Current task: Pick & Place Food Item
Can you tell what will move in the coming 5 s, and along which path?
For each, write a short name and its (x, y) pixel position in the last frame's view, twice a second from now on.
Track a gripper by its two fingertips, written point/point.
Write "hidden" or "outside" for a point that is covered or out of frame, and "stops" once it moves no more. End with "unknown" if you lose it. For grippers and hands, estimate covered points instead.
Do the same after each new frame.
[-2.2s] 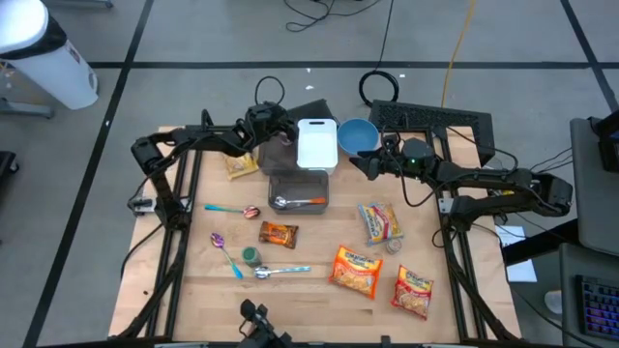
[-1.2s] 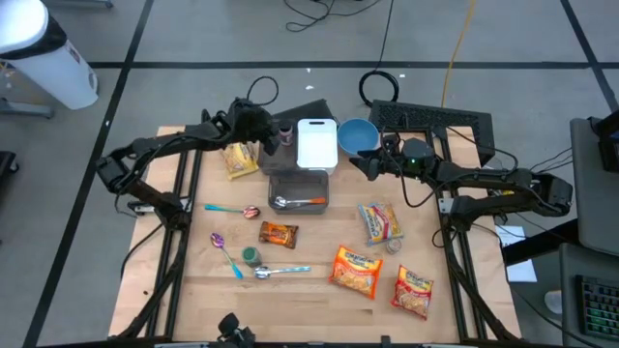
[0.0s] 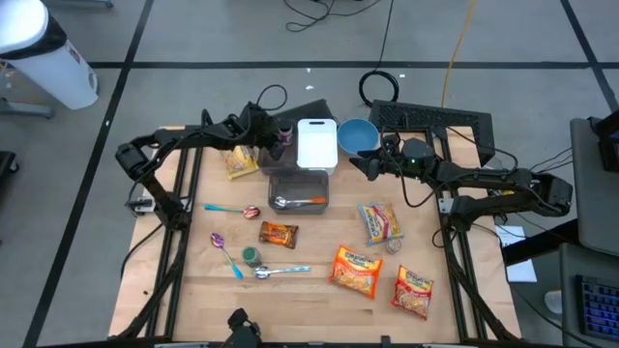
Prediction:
robot's left gripper: (278, 137)/(283, 141) (279, 138)/(281, 140) (279, 143)/(280, 143) (280, 144)/(280, 144) (284, 147)/(284, 147) (288, 141)/(288, 142) (284, 144)/(285, 145) (284, 140)/(285, 141) (286, 137)/(287, 137) (279, 138)/(281, 139) (256, 123)/(257, 125)

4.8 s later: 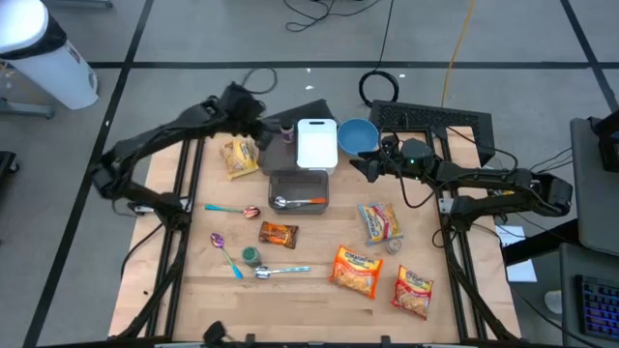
robot's left gripper: (266, 127)/(267, 128) (237, 113)/(240, 116) (218, 102)/(228, 113) (228, 128)/(236, 141) (203, 164)/(215, 177) (218, 170)/(225, 185) (225, 176)/(233, 189) (235, 178)/(243, 190) (239, 175)/(245, 188) (237, 177)/(243, 188) (239, 174)/(244, 182)
robot's right gripper: (349, 160)/(357, 154) (349, 156)/(357, 151) (355, 139)/(363, 137) (351, 143)/(359, 142) (342, 163)/(348, 158) (341, 173)/(347, 165) (340, 175)/(346, 167) (342, 168)/(348, 163) stops

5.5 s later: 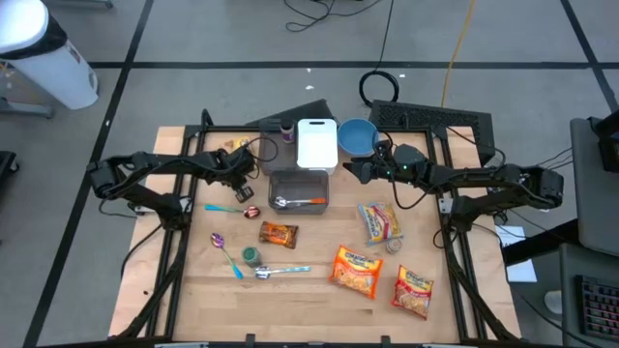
robot's left gripper: (241, 180)/(242, 180) (240, 178)/(242, 182) (235, 173)/(242, 184) (238, 175)/(240, 178) (239, 177)/(239, 177) (234, 171)/(236, 173) (218, 169)/(230, 169) (218, 177)/(232, 175) (221, 177)/(233, 176) (219, 175)/(231, 174) (220, 171)/(232, 171)

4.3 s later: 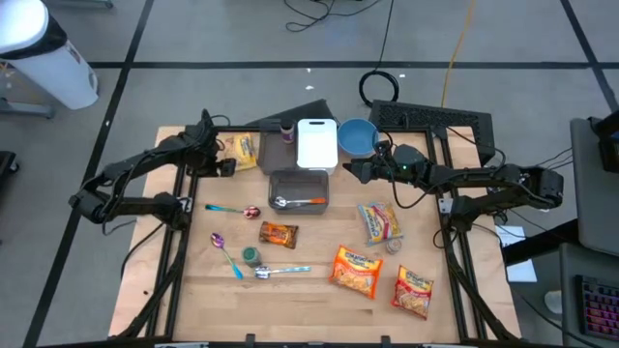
yellow snack packet: (239, 153) (239, 153) (239, 153) (239, 153) (239, 153) (239, 152) (240, 152) (237, 156) (231, 163) (229, 147) (232, 162)
robot's left gripper: (219, 176)/(232, 175) (220, 169)/(232, 168) (222, 175)/(233, 175) (225, 172)/(236, 172) (225, 170)/(236, 170) (227, 170)/(232, 170) (229, 170)/(230, 170) (237, 174)/(237, 174) (230, 170)/(231, 170) (226, 149)/(226, 149) (236, 151)/(236, 151)
robot's right gripper: (343, 164)/(350, 161) (343, 164)/(350, 160) (343, 164)/(350, 160) (343, 164)/(350, 160) (343, 163)/(351, 159) (343, 163)/(351, 159) (343, 163)/(351, 159) (343, 164)/(351, 160) (341, 164)/(348, 157) (326, 165)/(330, 148) (297, 171)/(295, 151)

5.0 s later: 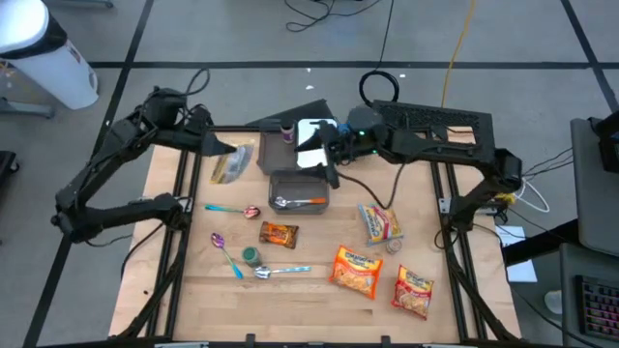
yellow snack packet: (232, 162) (259, 179) (275, 180) (278, 178) (281, 179) stops
robot's left gripper: (236, 151)/(236, 151) (263, 171)/(263, 171) (278, 177)/(278, 177) (277, 177)/(277, 177) (276, 179)/(276, 179) stops
robot's right gripper: (297, 171)/(295, 151) (288, 171)/(286, 151) (290, 179)/(286, 158) (290, 177)/(287, 161) (290, 175)/(288, 167) stops

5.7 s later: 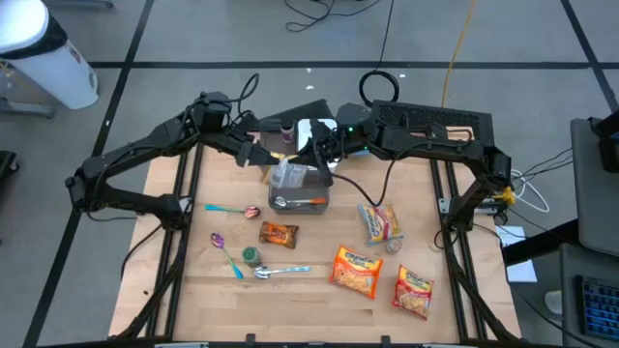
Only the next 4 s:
yellow snack packet: (285, 171) (305, 160) (332, 153) (341, 174) (337, 171) (321, 144) (313, 124) (325, 113) (320, 112)
robot's left gripper: (279, 160)/(279, 162) (278, 145)/(278, 149) (268, 135)/(268, 141) (276, 144)/(277, 151) (284, 142)/(285, 149) (282, 139)/(279, 150) (273, 138)/(268, 148) (274, 121)/(273, 132) (274, 109)/(274, 120)
robot's right gripper: (289, 162)/(289, 162) (304, 149)/(304, 149) (337, 141)/(337, 141) (348, 166)/(348, 166) (344, 164)/(344, 164) (327, 134)/(327, 134) (316, 112)/(316, 112) (330, 104)/(330, 104) (325, 104)/(325, 104)

